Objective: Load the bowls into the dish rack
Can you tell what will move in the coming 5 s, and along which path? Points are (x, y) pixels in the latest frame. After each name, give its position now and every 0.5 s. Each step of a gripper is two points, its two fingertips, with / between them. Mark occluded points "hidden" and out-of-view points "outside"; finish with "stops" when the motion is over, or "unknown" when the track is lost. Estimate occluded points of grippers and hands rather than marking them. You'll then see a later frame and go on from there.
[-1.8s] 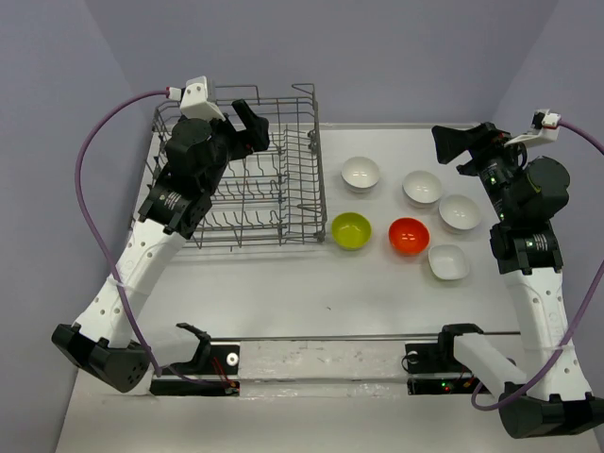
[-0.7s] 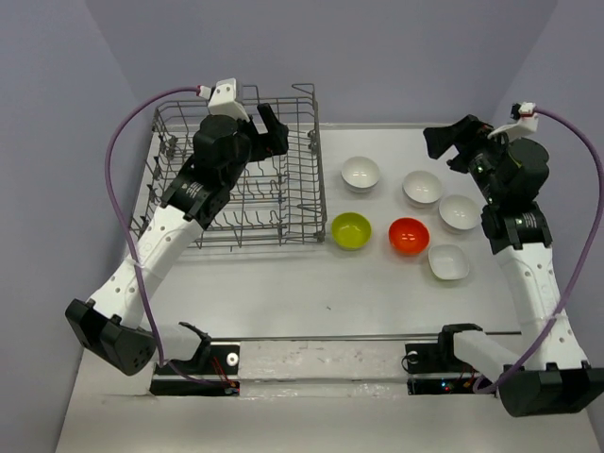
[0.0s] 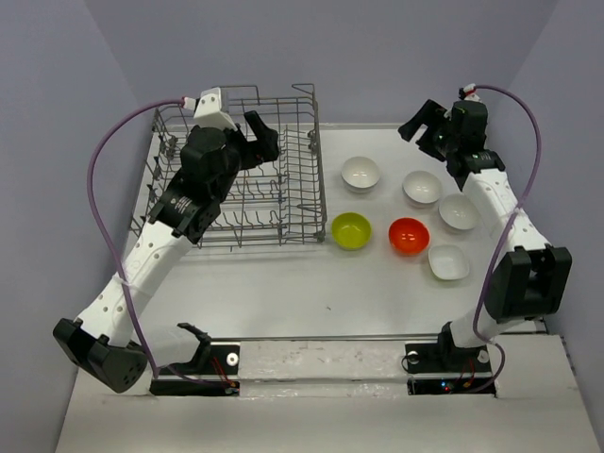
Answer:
round white bowl: (361, 174) (361, 174) (361, 174) (361, 174) (361, 174) (361, 174) (361, 173) (361, 172) (367, 150) (375, 124) (362, 118)
robot's left gripper: (242, 139)/(275, 133) (238, 140)/(272, 133) (237, 141)/(271, 134) (236, 142)/(270, 134) (237, 143)/(271, 136) (237, 145)/(271, 138) (237, 146)/(271, 139) (239, 148)/(272, 141) (245, 145)/(279, 139) (256, 128)/(290, 123) (271, 119)/(305, 115)
robot's right gripper: (399, 128)/(420, 141) (374, 144)/(392, 152) (374, 160)/(389, 165) (373, 168)/(386, 172) (374, 171)/(384, 174) (375, 174)/(382, 176) (377, 178)/(379, 179) (378, 178)/(378, 178) (383, 154)/(383, 154) (396, 128)/(396, 128) (381, 118)/(381, 118)

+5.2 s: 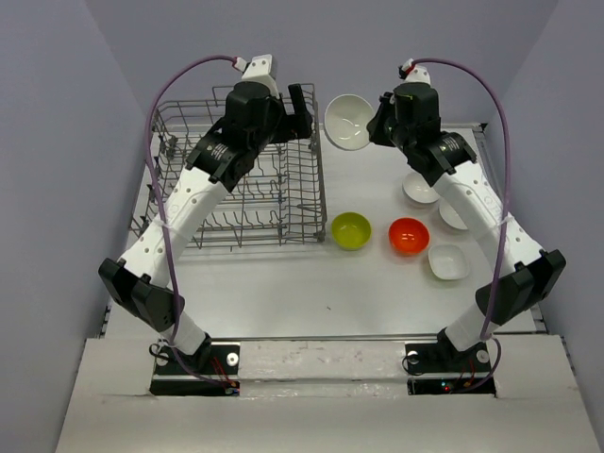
round white bowl: (350, 122) (346, 125) (344, 127) (341, 129) (339, 130) (338, 133) (338, 135) (311, 127) (248, 113) (197, 101) hidden
robot's left gripper: (276, 122)/(311, 118) (293, 128)/(327, 127) (300, 130)/(331, 129) (310, 124)/(321, 123) (312, 129)/(322, 128) (313, 129)/(317, 129) (315, 134)/(317, 134) (305, 126)/(307, 126) (231, 108)/(232, 107) (159, 105)/(161, 104) (127, 101)/(128, 100)
robot's right gripper: (371, 123)/(371, 123) (368, 125)/(368, 125) (362, 128)/(362, 128) (361, 129)/(361, 129) (361, 129)/(361, 129) (358, 130)/(358, 130) (345, 124)/(366, 126) (355, 114)/(380, 117) (382, 120)/(408, 125) (375, 138)/(401, 142) (364, 146)/(389, 149)

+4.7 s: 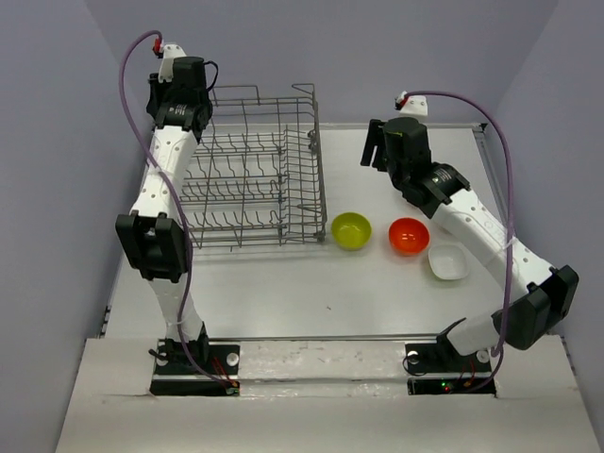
round white bowl: hidden (135, 97) (145, 106) (157, 116) (168, 126) (166, 127) (164, 130) (168, 138) (170, 139) (173, 139) (175, 141)
robot's left gripper: (149, 109)/(150, 109) (114, 97)/(115, 97) (119, 107)/(120, 107) (146, 112)/(147, 112) (153, 117)/(154, 118) (153, 119)/(154, 119) (150, 120)/(151, 120) (156, 128)/(157, 128) (160, 128)/(161, 129) (165, 131)/(165, 131) (166, 132)/(167, 132)
robot's right gripper: (368, 145)/(393, 148) (360, 147)/(384, 150) stops

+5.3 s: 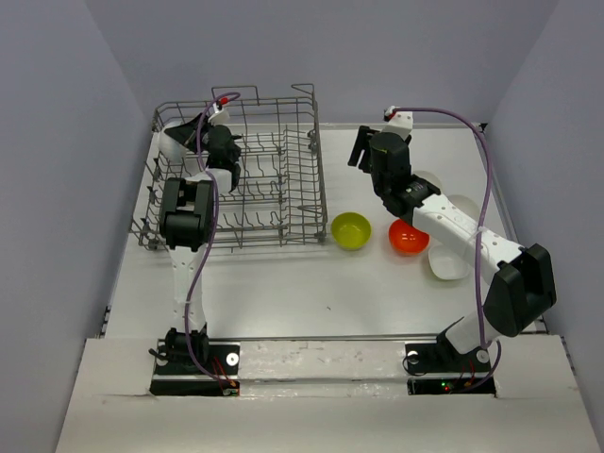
round white bowl: (176, 142) (178, 146) (181, 150) (183, 152) (183, 151) (185, 148) (188, 143) stops
robot's left gripper: (168, 133)/(168, 133) (171, 135)/(171, 136) (175, 143)/(176, 144) (172, 141)/(178, 146) (166, 135)/(179, 145) (167, 133)/(182, 143) (172, 131)/(190, 141) (173, 126)/(193, 135) (181, 113)/(204, 121) (192, 95)/(220, 98) (230, 72)/(264, 69)
robot's right gripper: (357, 144)/(380, 148) (357, 143)/(380, 148) (357, 143)/(380, 148) (356, 143)/(380, 148) (355, 144)/(379, 148) (355, 144)/(378, 148) (354, 144)/(377, 148) (353, 144)/(377, 148) (356, 144)/(379, 148) (375, 147)/(403, 153) (405, 156)/(438, 167)

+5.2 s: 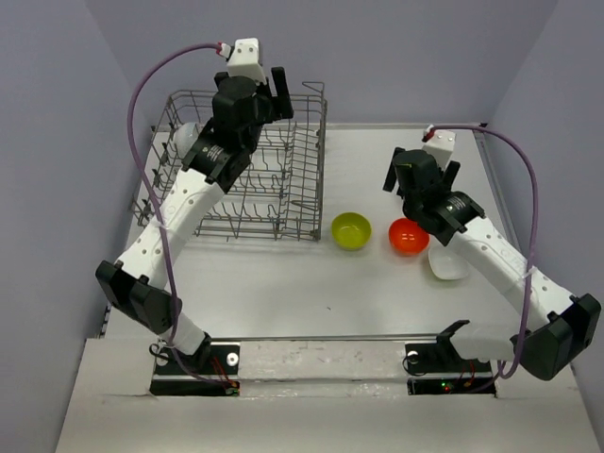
round white bowl: hidden (460, 212) (460, 212) (460, 212) (460, 212) (460, 212) (458, 212) (454, 212) (451, 212) (457, 202) (457, 171)
robot's left gripper: (251, 92)/(284, 90) (271, 129)/(304, 127) (267, 138)/(300, 137) (268, 141)/(301, 140) (269, 143)/(302, 143) (270, 140)/(302, 141) (269, 143)/(302, 144) (268, 144)/(301, 145) (268, 145)/(301, 146) (269, 147)/(302, 148) (290, 123)/(323, 125)
robot's right gripper: (398, 173)/(430, 181) (373, 210)/(398, 212) (366, 212)/(389, 214) (407, 188)/(429, 198) (449, 192)/(469, 210) (463, 217)/(481, 236) (462, 222)/(474, 237) (460, 224)/(466, 232) (463, 227)/(463, 227) (473, 222)/(473, 222) (474, 184)/(474, 184)

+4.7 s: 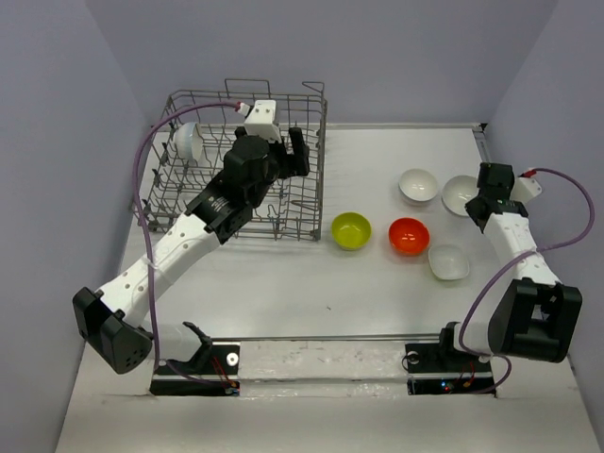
round white bowl: (462, 195) (453, 155) (410, 154) (383, 155) (376, 153) (373, 150) (360, 138) (336, 131) (325, 130) (324, 131) (328, 133)
robot's left gripper: (274, 146)/(307, 147) (312, 119)/(343, 121) (350, 137)/(379, 141) (349, 142)/(378, 147) (346, 145)/(361, 148) (348, 146)/(352, 147) (335, 135)/(338, 135) (307, 130)/(309, 131) (298, 126)/(300, 126) stops
robot's right gripper: (479, 212)/(479, 212) (465, 168)/(465, 168) (413, 163)/(413, 163) (396, 161)/(396, 161) (394, 155)/(394, 155) (391, 155)/(391, 155) (377, 139)/(377, 139) (348, 130)/(350, 131) (330, 125)/(339, 126) (326, 125)/(339, 125) (326, 122)/(343, 123)

